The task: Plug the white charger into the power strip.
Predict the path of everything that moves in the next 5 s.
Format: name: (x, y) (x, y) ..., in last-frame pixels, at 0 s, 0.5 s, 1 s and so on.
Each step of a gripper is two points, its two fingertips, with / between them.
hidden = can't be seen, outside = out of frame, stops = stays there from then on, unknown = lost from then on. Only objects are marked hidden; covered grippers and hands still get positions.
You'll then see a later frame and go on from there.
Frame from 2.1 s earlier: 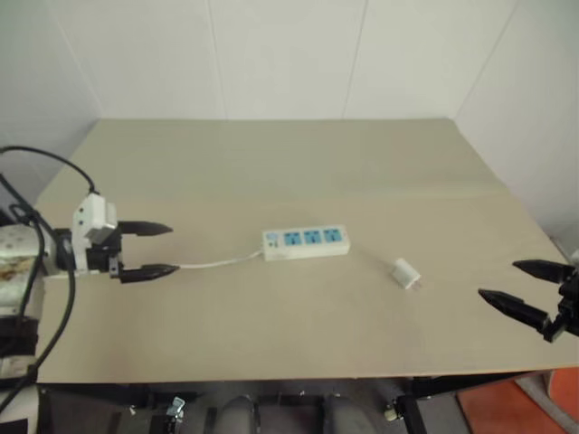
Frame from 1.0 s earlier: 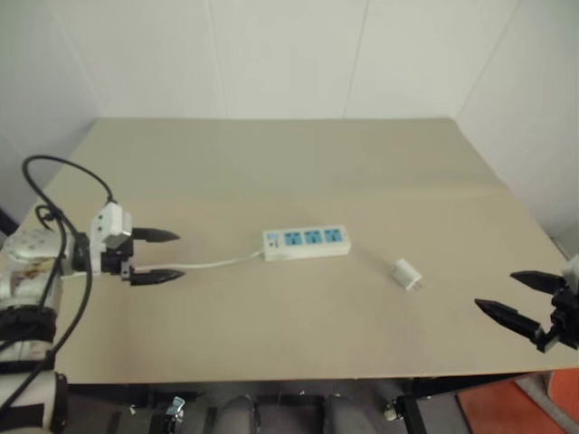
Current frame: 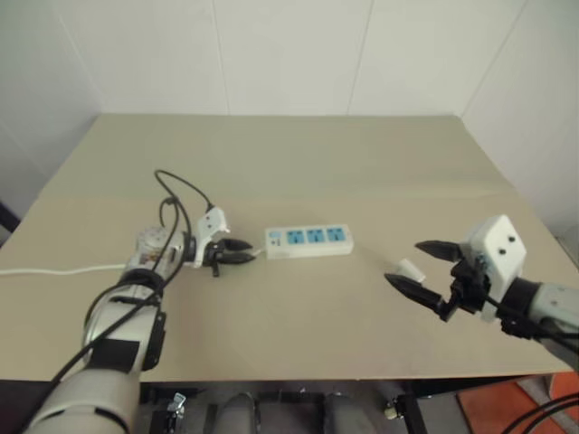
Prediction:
white power strip with blue sockets: (309, 242) (309, 250) (305, 269) (300, 273) (300, 273) (300, 273) (300, 273) (301, 273) (305, 277) (314, 285) (318, 284)
left gripper: (253, 247)/(256, 258) (252, 263)/(255, 269) (248, 279)/(251, 292) (250, 266)/(254, 295) (262, 247)/(264, 284) (266, 258)/(268, 293) (272, 259)/(276, 294) (274, 259)/(278, 293) (274, 261)/(278, 292) (283, 264)/(285, 296) (288, 263)/(289, 296)
right gripper: (414, 245)/(384, 275) (404, 248)/(375, 276) (397, 254)/(369, 279) (398, 257)/(370, 283) (403, 259)/(374, 286) (405, 263)/(375, 290) (406, 263)/(375, 289) (408, 263)/(377, 288) (411, 255)/(387, 279) (397, 251)/(392, 261) (395, 262)/(390, 272)

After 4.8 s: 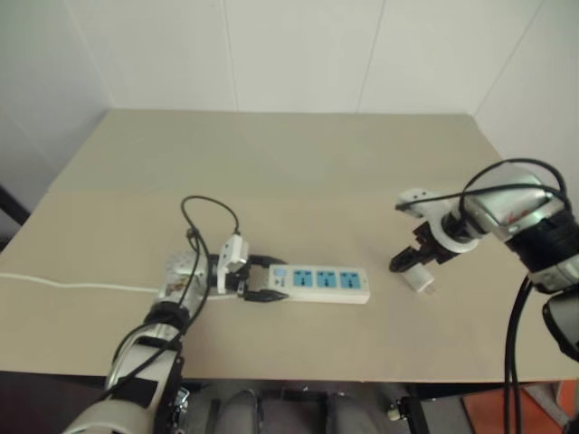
white power strip with blue sockets: (318, 284) (318, 284) (318, 284) (316, 284) (305, 285) (303, 287) (301, 288) stops
white charger: (417, 277) (417, 277) (417, 277) (419, 273) (353, 225) (293, 244) (286, 263) (287, 266) (287, 269) (285, 270) (283, 272)
left gripper: (288, 263)/(289, 296) (288, 264)/(289, 297) (287, 264)/(289, 297) (285, 264)/(287, 297) (275, 266)/(277, 297) (271, 268)/(274, 301) (271, 269)/(273, 302) stops
right gripper: (394, 259)/(390, 269) (396, 266)/(391, 277) (405, 265)/(396, 276) (412, 263)/(400, 274) (345, 211)/(336, 223) (287, 228)/(278, 241) (278, 249)/(271, 264) (280, 252)/(272, 267) (280, 256)/(272, 271) (278, 258)/(271, 273) (276, 260)/(269, 274)

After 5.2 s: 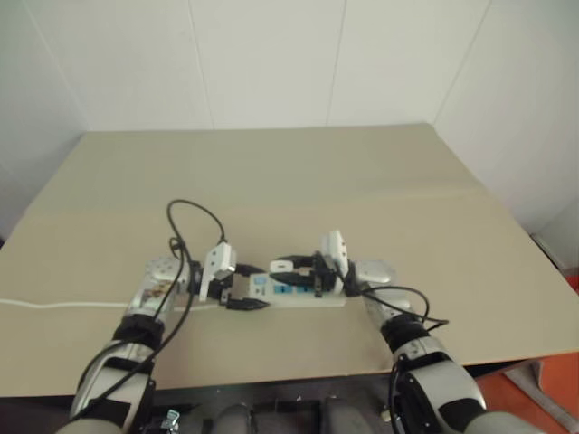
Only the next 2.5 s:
left gripper: (267, 272)/(271, 305) (268, 273)/(271, 305) (269, 270)/(270, 303) (248, 257)/(246, 297) (172, 266)/(170, 305) (182, 265)/(179, 304)
right gripper: (275, 260)/(269, 275) (279, 256)/(272, 280) (289, 252)/(282, 286) (340, 258)/(333, 294) (452, 268)/(445, 312) (464, 279)/(454, 324)

